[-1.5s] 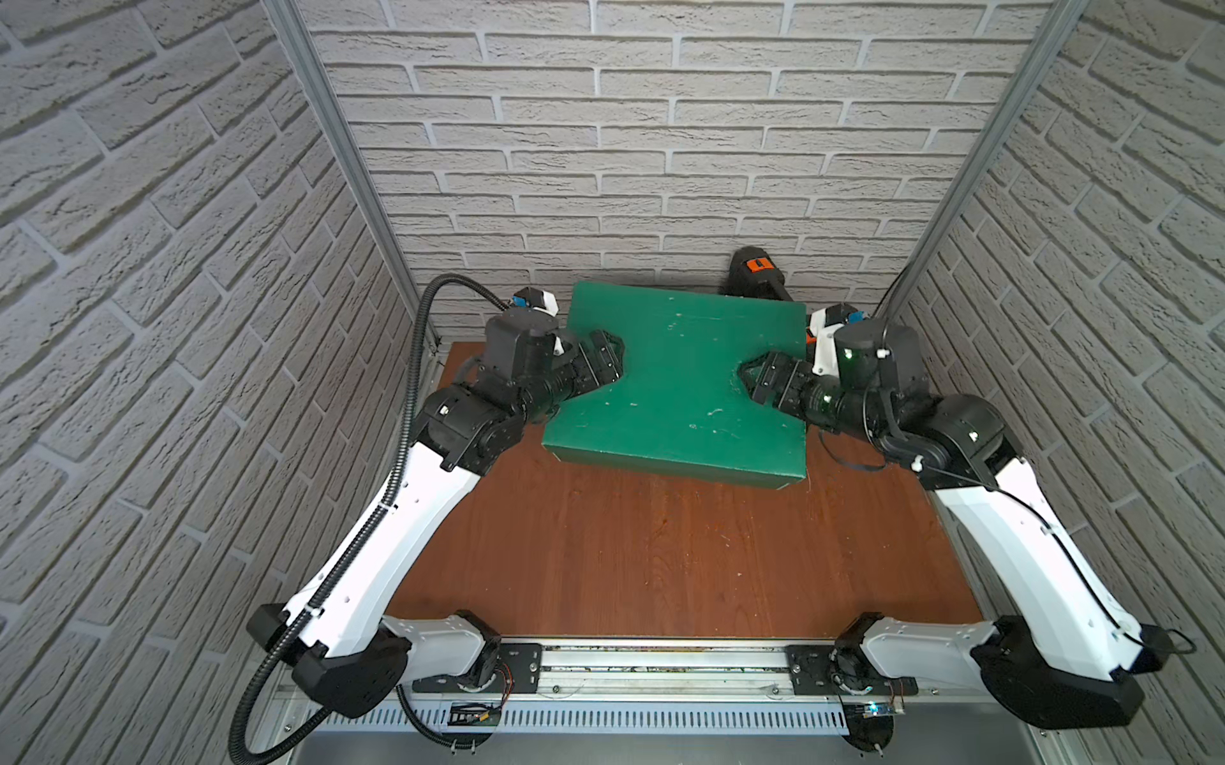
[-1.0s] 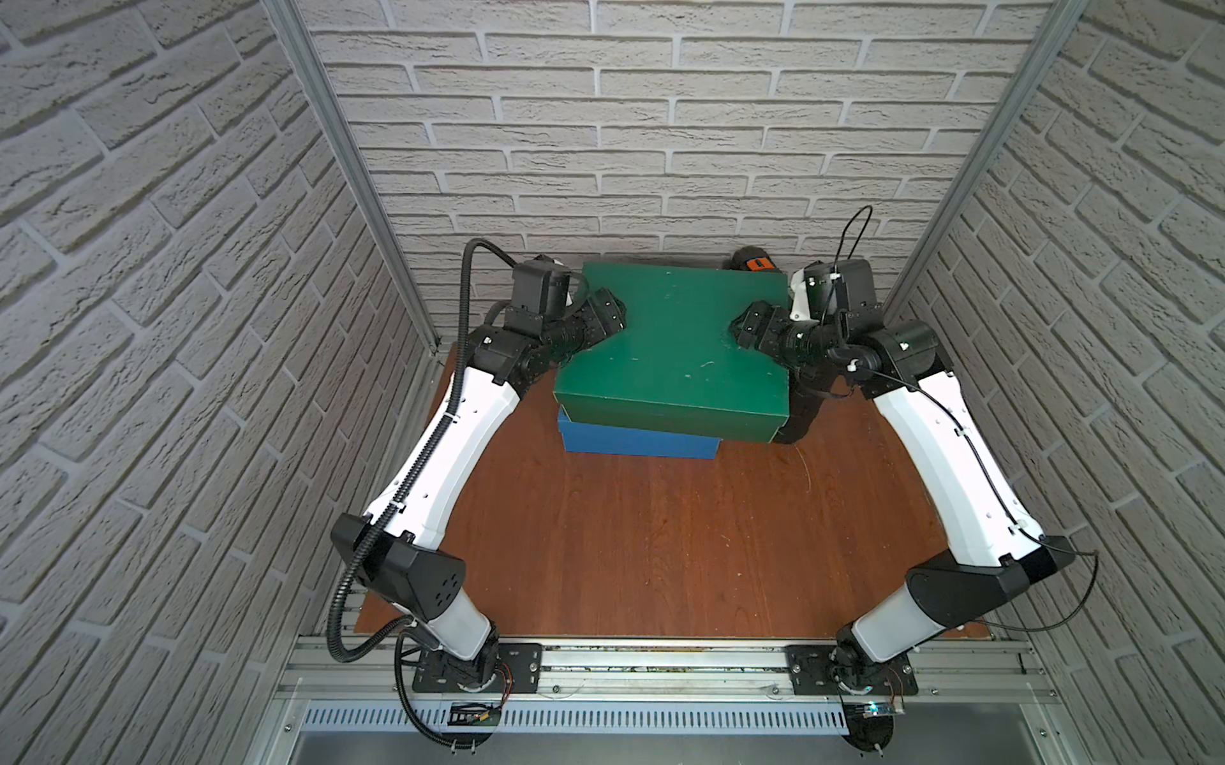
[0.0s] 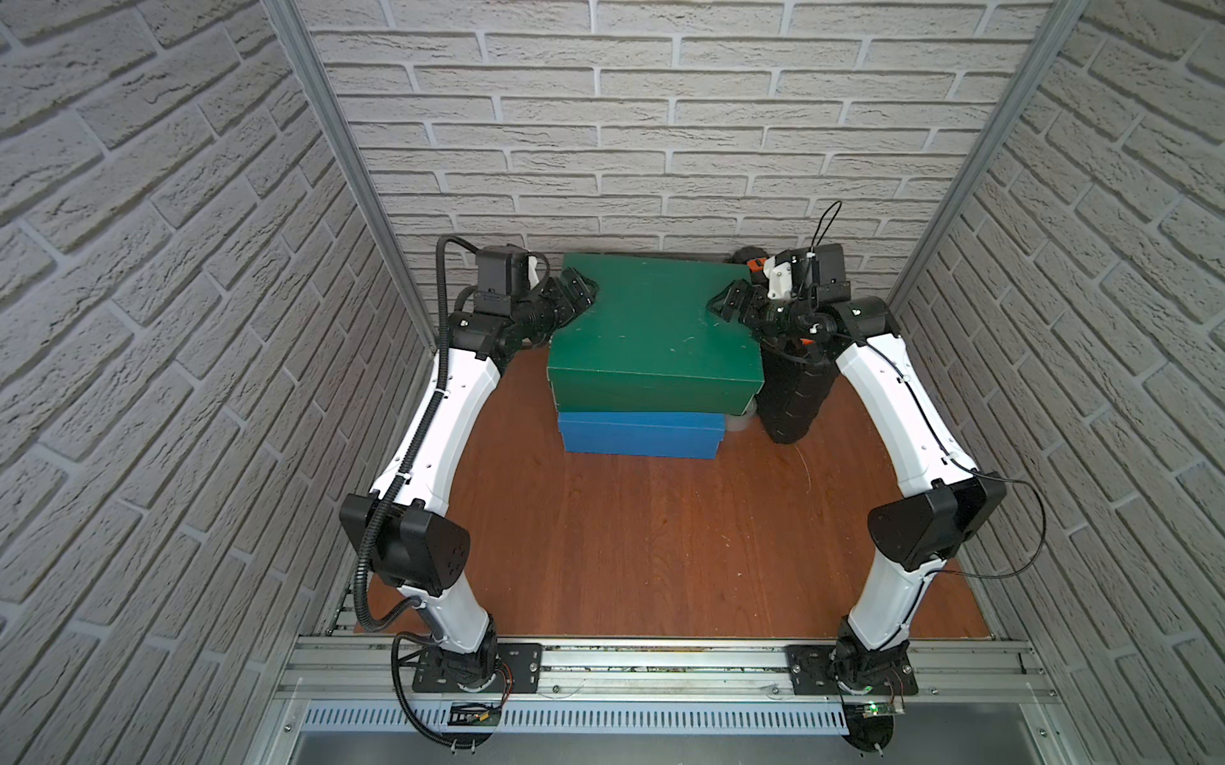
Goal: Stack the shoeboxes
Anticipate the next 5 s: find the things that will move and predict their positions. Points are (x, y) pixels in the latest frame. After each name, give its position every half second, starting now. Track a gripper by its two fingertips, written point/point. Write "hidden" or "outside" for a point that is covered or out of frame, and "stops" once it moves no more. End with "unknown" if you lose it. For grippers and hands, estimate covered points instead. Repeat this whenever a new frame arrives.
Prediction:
green shoebox: (655, 335) (652, 336) (649, 337) (647, 339) (647, 337) (645, 335) (644, 324) (640, 316) stops
robot's left gripper: (564, 316)/(598, 286) (543, 314)/(576, 283) (504, 323)/(538, 293) (490, 366)/(530, 355) (530, 407)/(567, 395) (520, 394)/(561, 382) (516, 385)/(557, 371) (514, 378)/(554, 363) (514, 375)/(554, 361) (516, 375)/(555, 360) (486, 370)/(517, 351)
robot's right gripper: (710, 305)/(744, 330) (714, 301)/(750, 325) (727, 298)/(766, 319) (788, 355)/(825, 364) (732, 405)/(768, 412) (711, 396)/(747, 403) (701, 379)/(738, 387) (694, 373)/(731, 382) (691, 370)/(728, 379) (693, 370)/(731, 380) (710, 385)/(749, 396)

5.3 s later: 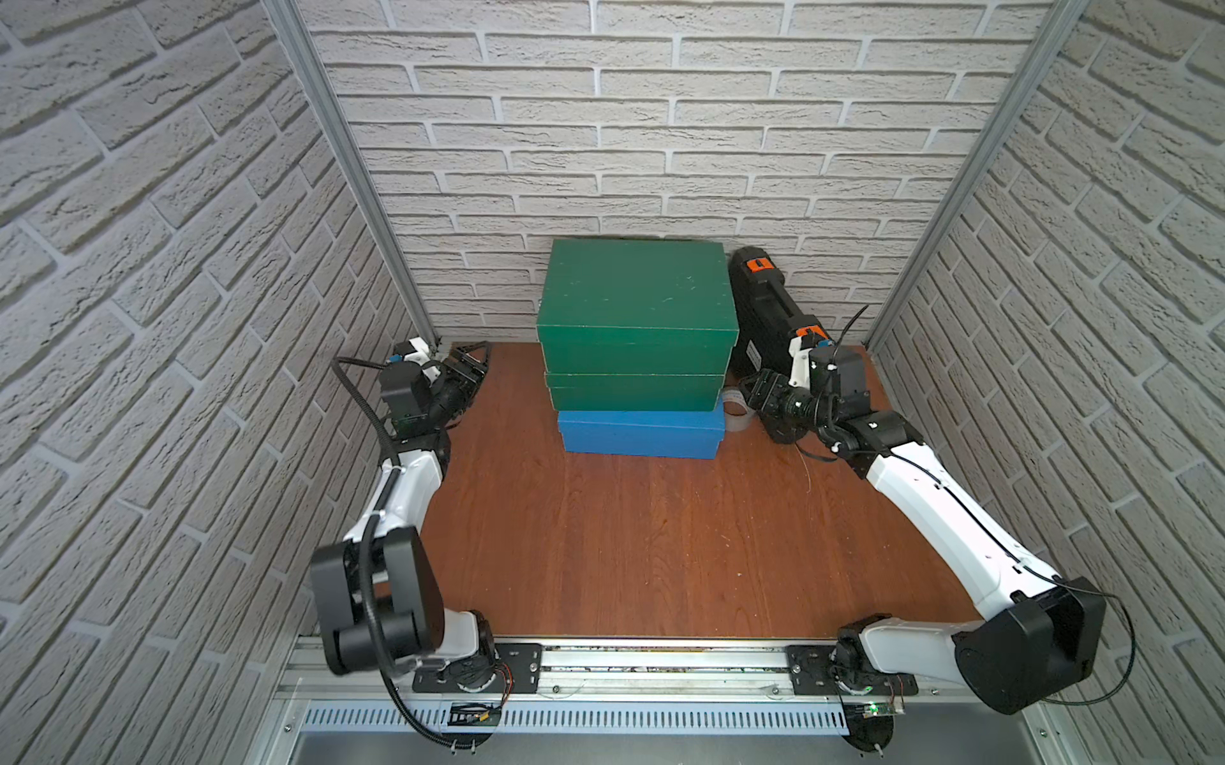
robot's left gripper: (476, 368)/(487, 344) (501, 344)/(507, 325) (534, 358)/(538, 343) (553, 359)/(557, 345) (561, 375)/(566, 362) (562, 384)/(568, 370) (556, 387)/(563, 371) (548, 393)/(558, 370) (536, 408)/(547, 383) (491, 433)/(522, 412) (434, 476)/(483, 458)
robot's right gripper: (741, 382)/(766, 395) (737, 384)/(756, 396) (727, 374)/(744, 386) (722, 374)/(739, 386) (728, 389)/(745, 401) (734, 393)/(751, 405) (731, 394)/(748, 406) (731, 397)/(751, 409) (752, 410)/(773, 423) (841, 441)/(880, 459) (807, 475)/(861, 480)

